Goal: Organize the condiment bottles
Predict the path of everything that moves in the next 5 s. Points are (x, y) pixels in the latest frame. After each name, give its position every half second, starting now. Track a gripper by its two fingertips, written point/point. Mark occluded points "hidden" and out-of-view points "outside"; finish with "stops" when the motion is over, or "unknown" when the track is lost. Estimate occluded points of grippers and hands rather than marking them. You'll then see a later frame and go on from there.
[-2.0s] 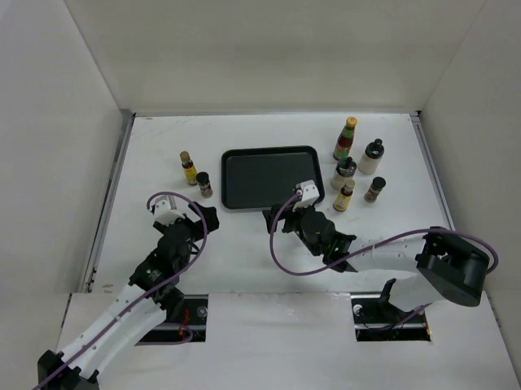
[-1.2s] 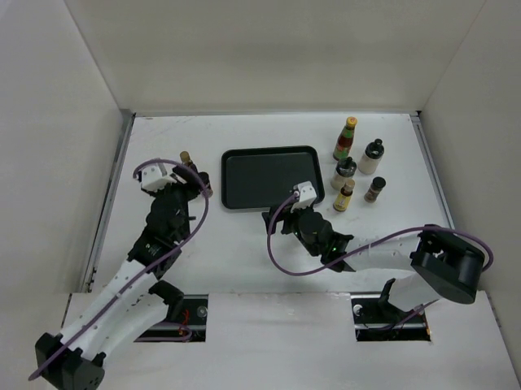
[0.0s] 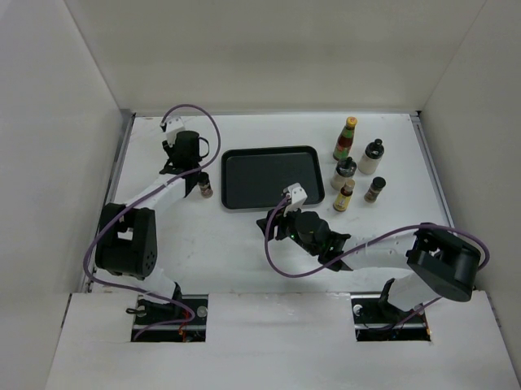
robot's left gripper: (180, 155)/(187, 152) (186, 128)/(194, 125) (231, 132)/(238, 131) (234, 137)/(241, 136) (224, 135)/(248, 131) (186, 164)/(210, 157) (190, 183)/(210, 177) (196, 178)/(207, 175) (201, 165)/(213, 162) (226, 174)/(238, 173) (225, 181)/(243, 180)
robot's right gripper: (257, 221)/(271, 213) (256, 221)/(271, 214) (256, 222)/(271, 214) (256, 220)/(272, 213) (256, 220)/(274, 212) (255, 220)/(274, 211) (256, 220)/(275, 211) (255, 221)/(274, 212) (255, 220)/(274, 212) (270, 207)/(288, 202) (280, 202)/(288, 201)

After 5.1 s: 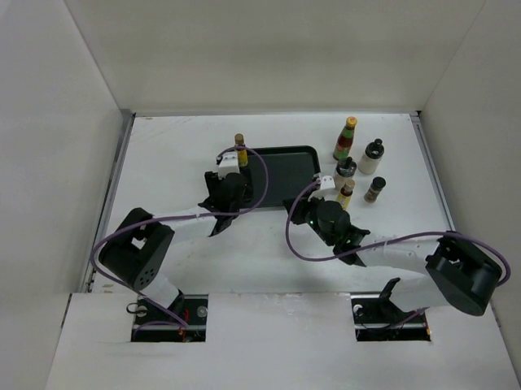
yellow-label bottle with tan cap: (344, 195) (344, 195) (344, 195) (343, 195) (330, 190) (277, 180) (252, 185) stops
robot's left gripper: (221, 184)/(245, 182) (188, 183)/(215, 172) (176, 203)/(199, 187) (177, 203)/(200, 186) (178, 203)/(201, 186) stops
robot's right gripper: (283, 200)/(286, 199) (296, 179)/(310, 178) (340, 173)/(364, 178) (346, 177)/(358, 179) (334, 172)/(343, 172) (261, 167)/(269, 165) (244, 169)/(255, 166) (266, 155)/(286, 151) (343, 162)/(367, 168) (374, 171)/(394, 181) (374, 176)/(385, 181)

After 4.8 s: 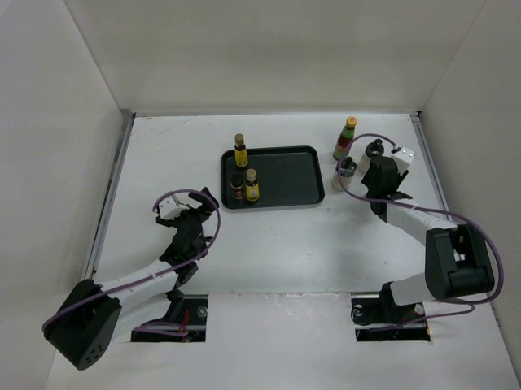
small black-capped spice jar: hidden (350, 193) (276, 181) (273, 190) stops
beige shaker with black domed lid: (344, 173) (344, 173) (344, 173) (344, 173) hidden (344, 173) (341, 171) (287, 142) (273, 153) stops
robot's right gripper: (374, 175)/(387, 181) (349, 180)/(361, 184) (271, 170)/(283, 169) (261, 181)/(277, 178) (284, 155)/(306, 156) (336, 161)/(362, 167) (337, 163)/(355, 167) (279, 133)/(297, 133) (261, 147)/(281, 145) (275, 132)/(300, 132) (369, 145)/(392, 156)

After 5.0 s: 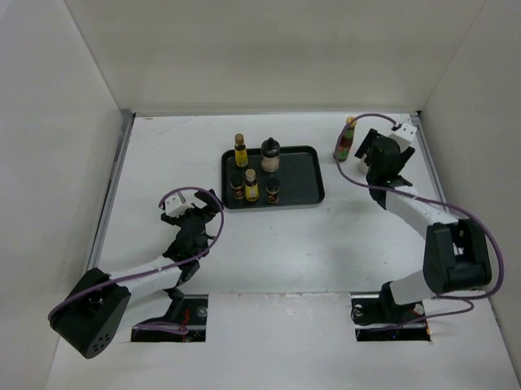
white shaker with black lid: (371, 157) (371, 157) (368, 158) (342, 164) (300, 149) stops
red sauce bottle with yellow cap: (345, 139) (345, 139) (345, 139) (345, 139) (345, 139) (345, 139) (345, 139) (345, 139) (339, 143) (315, 162) (304, 177)
robot's right gripper: (367, 144)/(391, 156) (367, 139)/(390, 149) (369, 145)/(385, 152) (337, 148)/(354, 152) (294, 138)/(310, 140) (290, 135)/(314, 135) (343, 92)/(370, 99) (342, 122)/(359, 124) (349, 129)/(359, 130) (311, 144)/(322, 143) (298, 160)/(309, 159)

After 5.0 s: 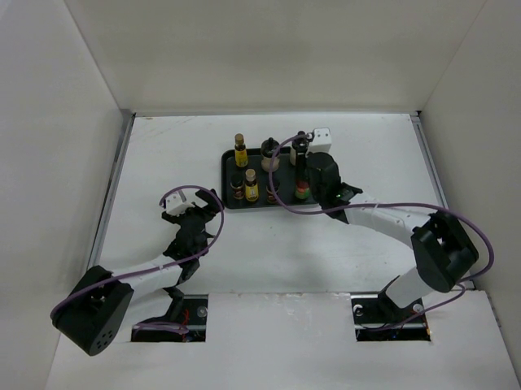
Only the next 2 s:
robot's left gripper: (188, 202)/(212, 189) (189, 201)/(213, 188) (187, 199)/(211, 184) (176, 202)/(200, 184) (167, 205)/(192, 187)
robot's right gripper: (297, 159)/(309, 158) (300, 152)/(328, 152) (337, 172)/(365, 180) (347, 189)/(369, 202) (350, 192)/(371, 207)

